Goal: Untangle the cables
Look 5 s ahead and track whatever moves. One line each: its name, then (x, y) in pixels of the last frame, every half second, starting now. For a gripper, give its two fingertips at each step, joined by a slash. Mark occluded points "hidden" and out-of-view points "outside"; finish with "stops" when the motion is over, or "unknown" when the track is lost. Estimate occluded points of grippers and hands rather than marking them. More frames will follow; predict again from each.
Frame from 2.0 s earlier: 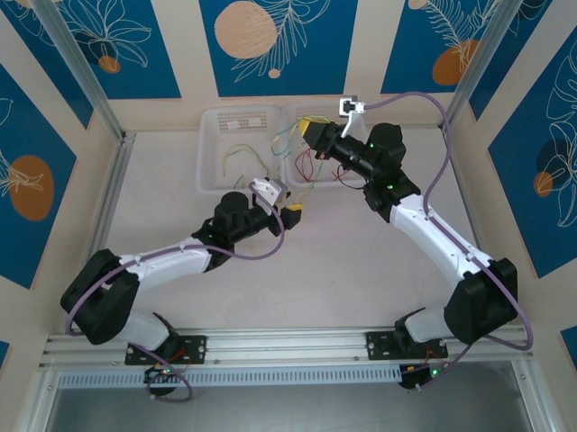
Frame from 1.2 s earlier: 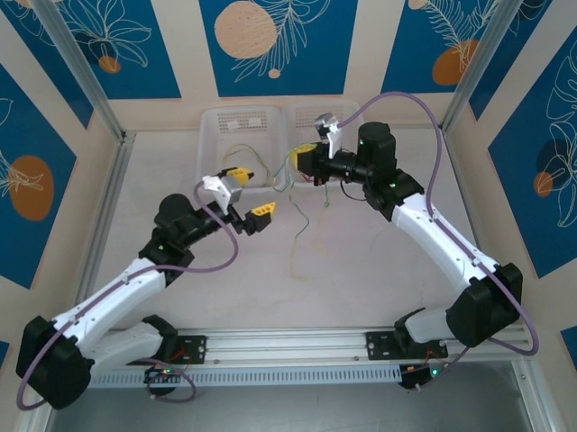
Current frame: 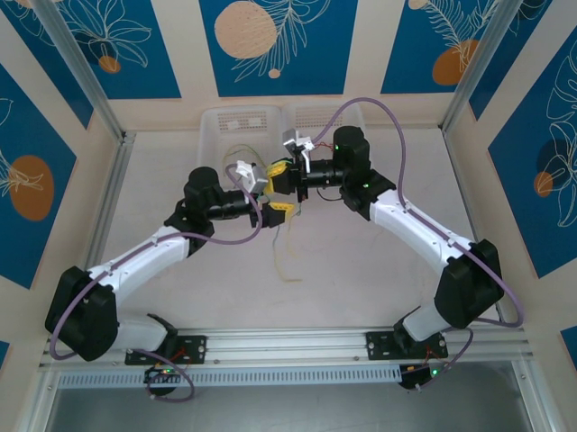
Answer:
yellow-green cables: (284, 203) (280, 199) (277, 194) (277, 190) (273, 193) (256, 186) (244, 163) (236, 132) (233, 113) (235, 125) (241, 139)
robot's left gripper: (288, 185)/(295, 207) (290, 180)/(295, 194) (291, 175)/(297, 192) (294, 182)/(294, 183) (290, 183)/(290, 184) (268, 171)/(269, 172) (241, 129)/(243, 129) (235, 101)/(236, 102) (237, 72)/(238, 73) (242, 107)/(243, 107) (250, 133)/(251, 133)
robot's right gripper: (260, 180)/(260, 179) (257, 174)/(257, 173) (257, 171)/(257, 170) (255, 170)/(255, 169) (262, 185)/(269, 166) (283, 203)/(291, 174) (315, 192)/(334, 165) (326, 197)/(346, 174) (330, 196)/(352, 175) stops

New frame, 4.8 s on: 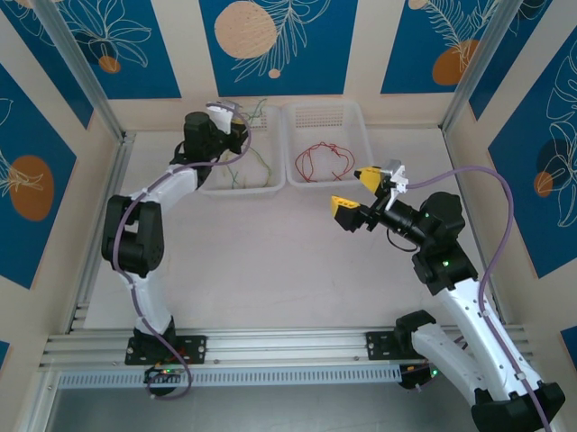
yellow-green cables: (240, 138) (243, 141) (246, 143) stops
robot's left gripper: (247, 124)/(248, 125) (250, 144)/(251, 144) (250, 147)/(251, 147) (240, 143)/(253, 144) (223, 130)/(247, 133) (230, 146)/(255, 152) (230, 146)/(256, 154) (229, 143)/(255, 152) (227, 145)/(253, 155) (214, 144)/(243, 153) (203, 157)/(235, 163)
robot's right gripper: (333, 196)/(355, 172) (333, 196)/(356, 173) (332, 195)/(355, 173) (331, 195)/(354, 173) (332, 195)/(355, 172) (322, 172)/(345, 162) (266, 119)/(281, 126) (258, 135)/(258, 135) (262, 120)/(262, 120) (267, 117)/(267, 117) (262, 131)/(263, 131)

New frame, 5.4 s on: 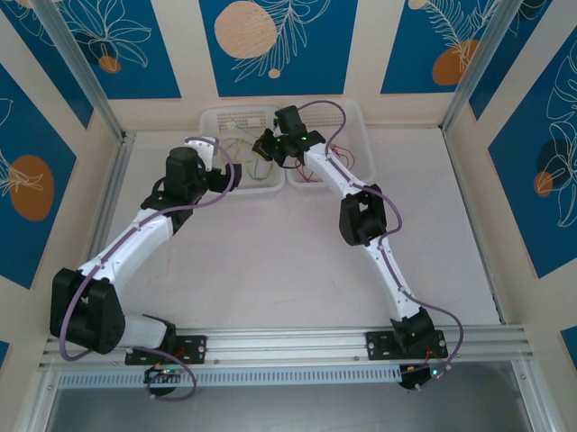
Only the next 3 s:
robot's left gripper: (203, 160)/(235, 165) (198, 159)/(230, 163) (169, 167)/(204, 165) (155, 212)/(188, 209) (167, 222)/(198, 222) (172, 205)/(203, 207) unknown
robot's right gripper: (253, 151)/(253, 151) (248, 137)/(264, 145) (269, 153)/(298, 158) (364, 197)/(397, 202) (367, 207)/(397, 207) (361, 205)/(389, 203) unknown

